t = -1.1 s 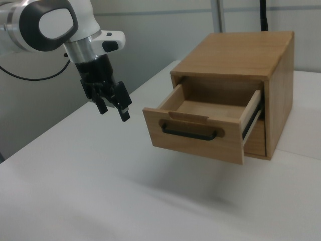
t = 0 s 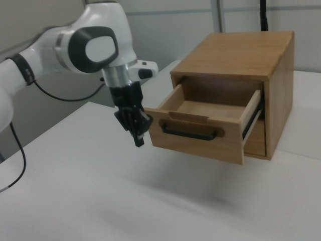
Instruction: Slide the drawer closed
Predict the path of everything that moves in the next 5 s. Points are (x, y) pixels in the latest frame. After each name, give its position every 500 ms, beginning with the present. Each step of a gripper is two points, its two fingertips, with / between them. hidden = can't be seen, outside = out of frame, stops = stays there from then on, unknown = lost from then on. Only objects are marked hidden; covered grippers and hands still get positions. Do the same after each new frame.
wooden drawer with black handle: (206, 117) (209, 115) (211, 112) (216, 105) (224, 94) (226, 91) (228, 89) stops
gripper: (141, 145)/(141, 145) (162, 140)/(162, 140) (171, 131)/(171, 131) (184, 119)/(184, 119) (196, 94)/(196, 94) (202, 90)/(202, 90) (204, 88)/(204, 88) (203, 88)/(203, 88) (196, 83)/(196, 83) (173, 77)/(173, 77) (148, 94)/(147, 93)

